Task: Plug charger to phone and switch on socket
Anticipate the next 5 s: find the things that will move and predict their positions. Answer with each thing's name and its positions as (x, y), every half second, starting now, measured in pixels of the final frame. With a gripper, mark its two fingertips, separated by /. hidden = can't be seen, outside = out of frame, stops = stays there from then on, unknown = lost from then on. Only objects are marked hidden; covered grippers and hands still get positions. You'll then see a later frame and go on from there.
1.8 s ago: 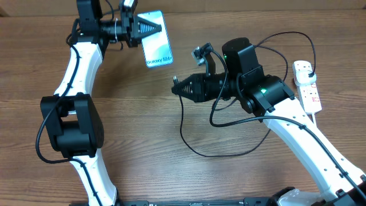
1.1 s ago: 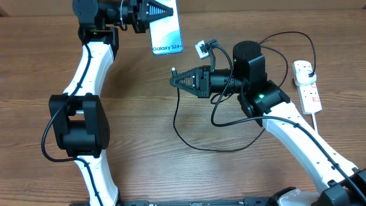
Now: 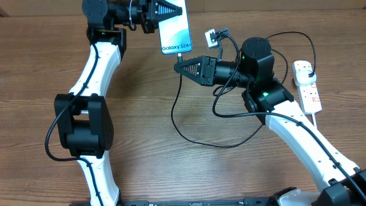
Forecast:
Galaxy S24+ smartphone: (174, 24) (176, 24) (177, 25) (177, 25) (177, 25) (178, 24) (179, 24) (180, 24) stops
black charger cable plug: (180, 60) (180, 60) (180, 59) (181, 58) (186, 57) stops

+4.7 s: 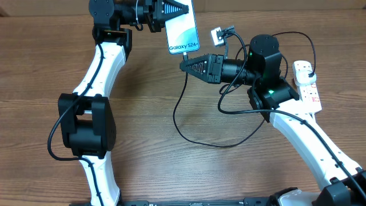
Galaxy S24+ smartphone: (182, 24) (182, 24) (182, 24) (183, 24) (184, 25) (178, 27) (170, 31) (172, 50) (171, 66) (161, 77) (152, 88)
black charger cable plug: (185, 58) (186, 58) (186, 57) (187, 57) (188, 58) (181, 61) (173, 66) (177, 79) (178, 93) (164, 103) (151, 114)
robot's left gripper: (187, 9)/(186, 9) (188, 10)/(188, 10) (188, 9)/(188, 9) (189, 10)/(189, 10) (190, 11)/(190, 11) (188, 17)/(188, 17) (177, 22)/(177, 22) (178, 53)/(178, 53) (176, 60)/(176, 60) (169, 84)/(169, 84) (156, 81)/(156, 81)
robot's right gripper: (183, 65)/(183, 65) (183, 65)/(183, 65) (183, 64)/(183, 64) (184, 63)/(184, 63) (185, 64)/(185, 64) (187, 65)/(189, 67) (192, 74)/(199, 78) (198, 80)/(207, 85) (199, 80)/(209, 85) stops

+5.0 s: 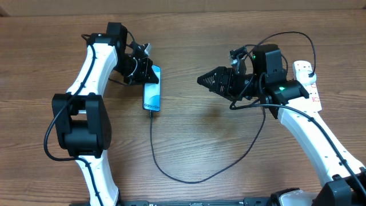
Galaxy S24+ smartphone: (152, 88) (145, 94) (139, 100) (138, 102) (138, 103) (140, 104) (142, 106) stops
black charger cable plug: (151, 114) (146, 119) (141, 125) (140, 127) (140, 128) (142, 129) (144, 130) stops
robot's left gripper: (156, 81)/(156, 81) (140, 86)/(140, 86) (141, 95)/(142, 94) (141, 95)/(142, 95) (141, 97)/(143, 96) (140, 98)/(144, 97) (139, 100)/(144, 98) (134, 103)/(140, 100) (126, 105)/(135, 102) (111, 65)/(122, 64) (91, 53)/(122, 49)
robot's right gripper: (199, 81)/(210, 87) (200, 82)/(211, 88) (200, 82)/(211, 88) (201, 82)/(212, 88) (201, 82)/(212, 88) (201, 82)/(212, 88) (201, 83)/(212, 88) (201, 83)/(212, 89) (201, 83)/(212, 89) (210, 87)/(219, 92) (268, 84)/(268, 84)

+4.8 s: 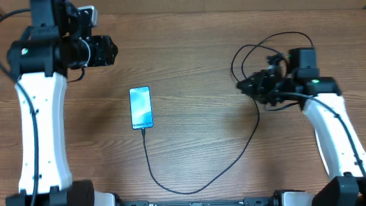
robot's right gripper: (241, 86)/(244, 89) (315, 83)/(315, 83) (342, 86)/(342, 86) (334, 86)/(334, 86) (321, 83)/(321, 83) (317, 83)/(317, 83) (316, 83)/(316, 83) (314, 84)/(314, 84) (313, 85)/(313, 85) (313, 85)/(313, 85) (310, 86)/(310, 86)

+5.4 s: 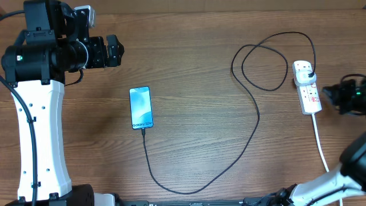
robot's right gripper: (327, 87)/(327, 87) (325, 63)/(325, 63) (264, 65)/(264, 65) (238, 72)/(267, 73) (238, 73)/(272, 74) (244, 56)/(278, 58) (268, 53)/(303, 55) (274, 90)/(307, 89) (265, 110)/(295, 107) (260, 115)/(289, 112) (259, 116)/(288, 113)

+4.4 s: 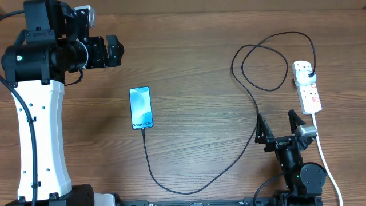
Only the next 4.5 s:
robot's left gripper: (91, 53)/(122, 49) (91, 53)/(122, 49) (91, 53)/(122, 49) (91, 53)/(122, 49) (84, 51)/(118, 49) (84, 67)/(119, 68) (94, 101)/(127, 104) (100, 116)/(131, 119) (97, 117)/(129, 120) (99, 119)/(130, 121)

